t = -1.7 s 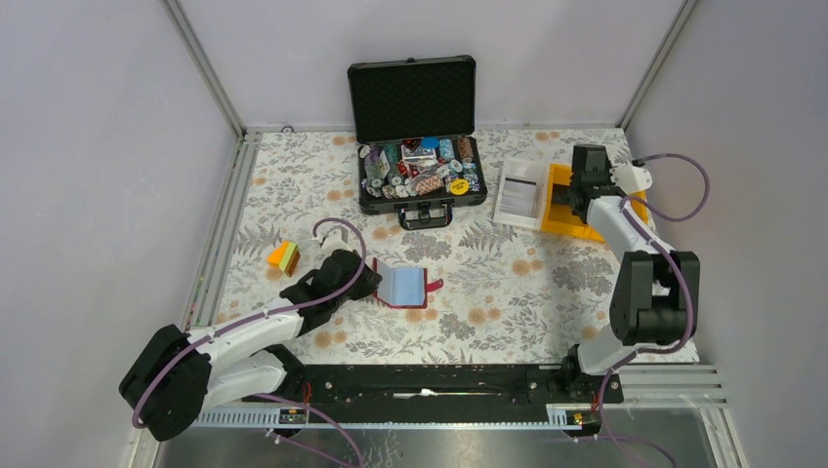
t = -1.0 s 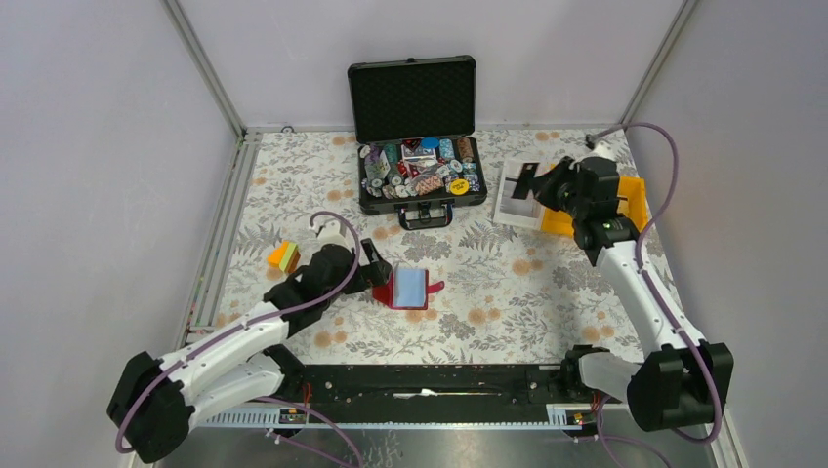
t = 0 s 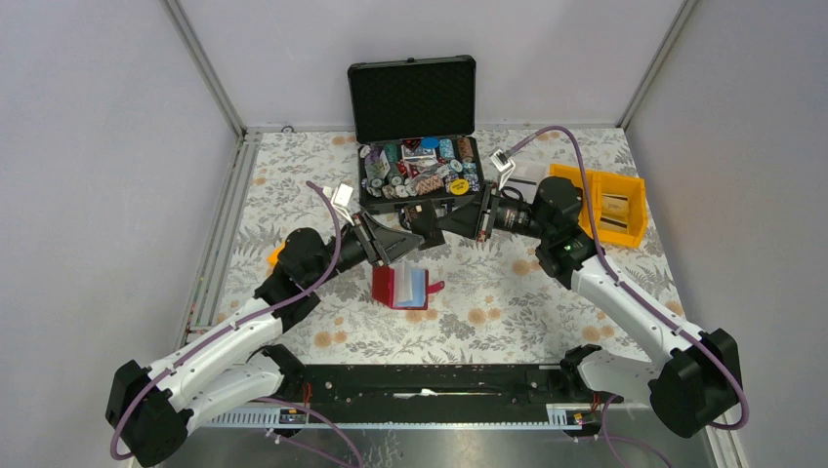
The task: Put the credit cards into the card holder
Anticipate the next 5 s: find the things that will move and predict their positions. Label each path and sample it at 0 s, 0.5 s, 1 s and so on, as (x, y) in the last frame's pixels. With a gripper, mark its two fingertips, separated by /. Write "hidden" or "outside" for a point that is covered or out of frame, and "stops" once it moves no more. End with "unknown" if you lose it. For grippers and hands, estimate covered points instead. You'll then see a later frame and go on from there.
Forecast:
black credit card: (427, 225) (418, 232) (405, 235) (385, 232) (378, 235) (375, 239) (373, 243) (374, 262) (378, 277) (375, 286) (380, 281)
robot's left gripper: (419, 236)/(423, 236) (417, 237)/(417, 237) (405, 248)/(405, 248) (381, 241)/(382, 240) (377, 241)/(377, 241) (377, 243)/(378, 243) (371, 252)/(371, 252) (371, 274)/(371, 273) (374, 286)/(375, 286) (372, 297)/(373, 296) (377, 287)/(378, 287)
robot's right gripper: (435, 222)/(435, 222) (435, 224)/(449, 223) (440, 263)/(456, 266) (421, 267)/(429, 268) (410, 269)/(418, 270) (398, 268)/(404, 268) (377, 271)/(384, 271) (374, 273)/(384, 274) (370, 269)/(382, 270) (370, 267)/(383, 269) (376, 256)/(396, 257)

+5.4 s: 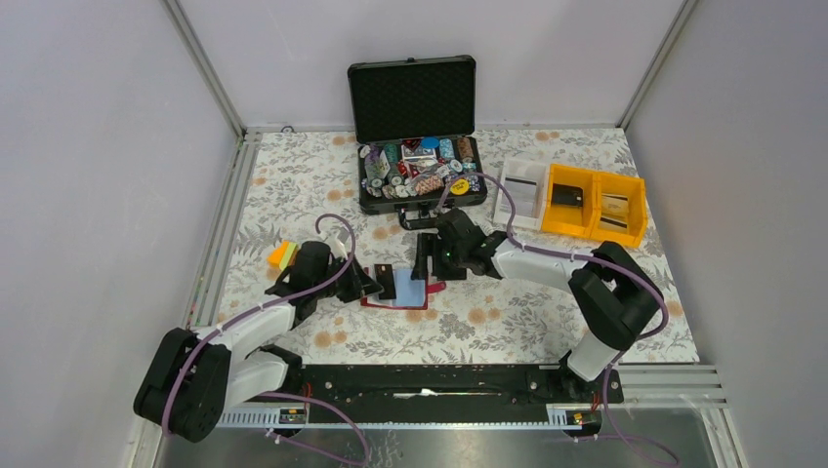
robot's right gripper: (413, 277)/(437, 277) (425, 283)/(449, 283) (440, 289)/(444, 289) stops

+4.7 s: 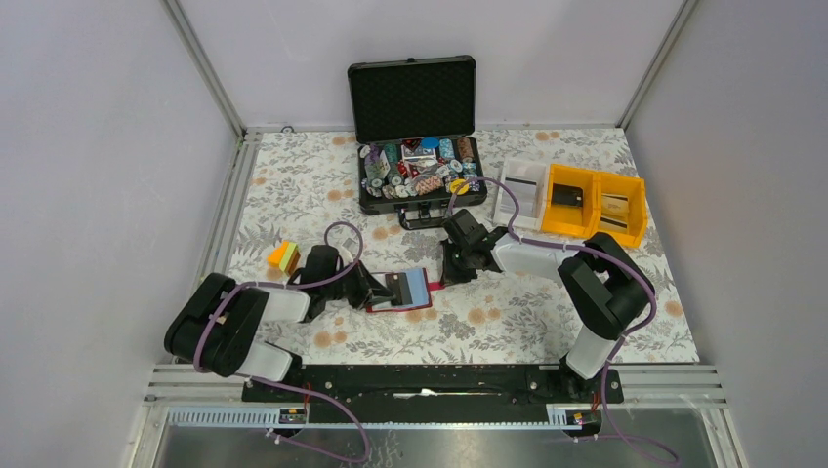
black credit card: (399, 288) (397, 288) (397, 288) (404, 287) (411, 285) (412, 284) (409, 286) (409, 286) (412, 286) stops
robot's left gripper: (394, 296)/(395, 295) (388, 296)/(393, 292) (387, 295)/(393, 293) (400, 293)/(406, 291) (401, 292)/(407, 291) (401, 289)/(411, 288) (381, 277)/(409, 275) (358, 281)/(391, 276) (365, 288)/(389, 281) (372, 291)/(381, 288) (373, 292)/(380, 290)
robot's right gripper: (443, 283)/(443, 283) (442, 283)/(442, 283) (442, 283)/(442, 283) (442, 283)/(442, 283) (442, 283)/(442, 283) (443, 283)/(443, 283) (443, 280)/(462, 279) (434, 268)/(452, 267) (416, 281)/(426, 280) stops

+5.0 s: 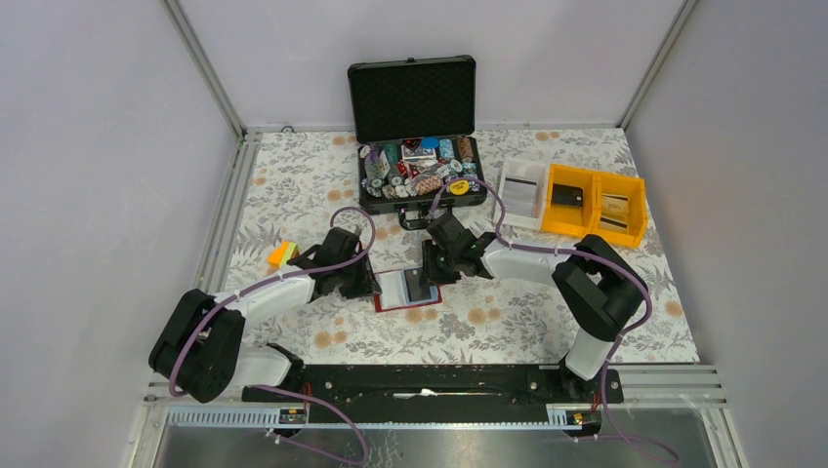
robot's right gripper: (422, 283)/(429, 282) (422, 283)/(429, 282) (413, 292)/(419, 292) (419, 286)/(429, 285) (421, 288)/(431, 287) (421, 291)/(431, 290) (415, 290)/(423, 289) (408, 290)/(417, 289) stops

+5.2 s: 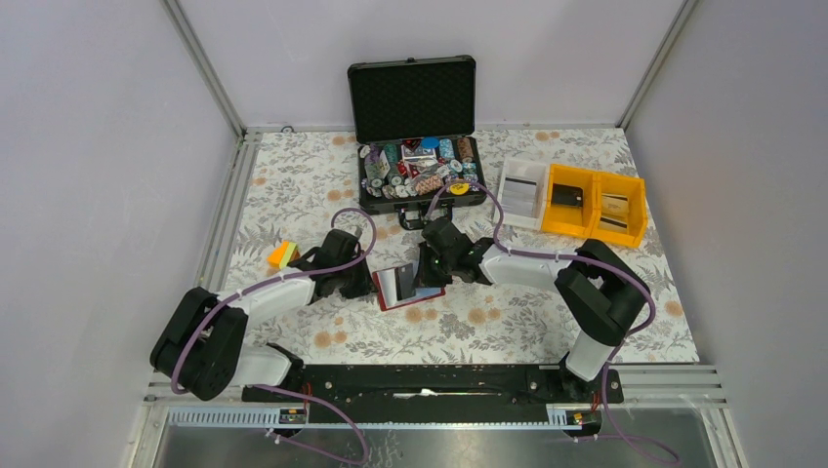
black credit card: (405, 282) (414, 276) (417, 270) (415, 269) (408, 273) (405, 274) stops
robot's left gripper: (377, 291)/(378, 291) (377, 287)/(378, 287) (380, 284)/(382, 284) (387, 280)/(391, 278) (391, 278)/(394, 277) (390, 278)/(393, 277) (379, 276)/(383, 274) (361, 272)/(388, 264) (369, 270)/(395, 262) (353, 256)/(382, 246) (303, 219)/(339, 209)
robot's right gripper: (415, 284)/(415, 284) (421, 277)/(421, 277) (427, 270)/(427, 270) (423, 266)/(423, 266) (411, 269)/(415, 267) (399, 273)/(409, 270) (397, 266)/(412, 262) (417, 266)/(431, 263) (470, 227)/(488, 229) (548, 188)/(561, 200) (573, 188)/(580, 204)

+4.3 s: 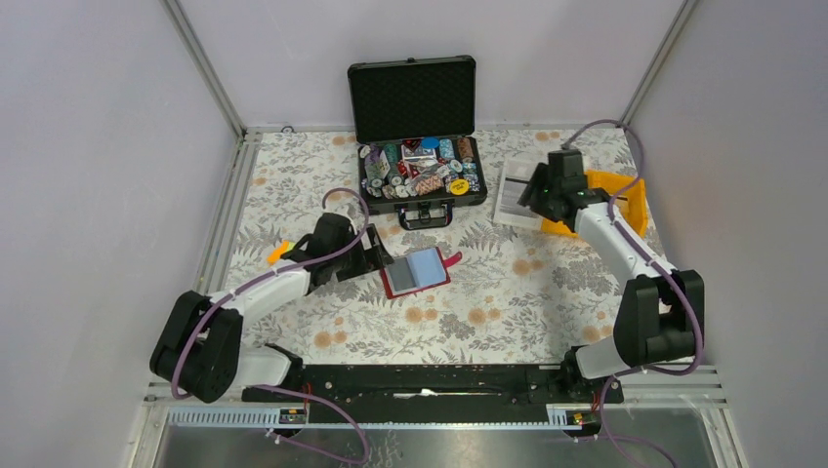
black credit card: hidden hidden (567, 195) (567, 195) (567, 195) (567, 196) (566, 203) (565, 209) stops
robot's left gripper: (364, 269)/(392, 260) (316, 219)/(349, 208) (298, 227)/(335, 218) stops
robot's right gripper: (521, 200)/(537, 208) (565, 189)/(574, 204) (572, 193)/(579, 210) (568, 187)/(575, 205) (562, 194)/(570, 212) (564, 199)/(568, 208) (565, 204)/(567, 208) (570, 209)/(571, 210) (574, 203)/(574, 203) (581, 190)/(581, 190) (572, 193)/(579, 204)

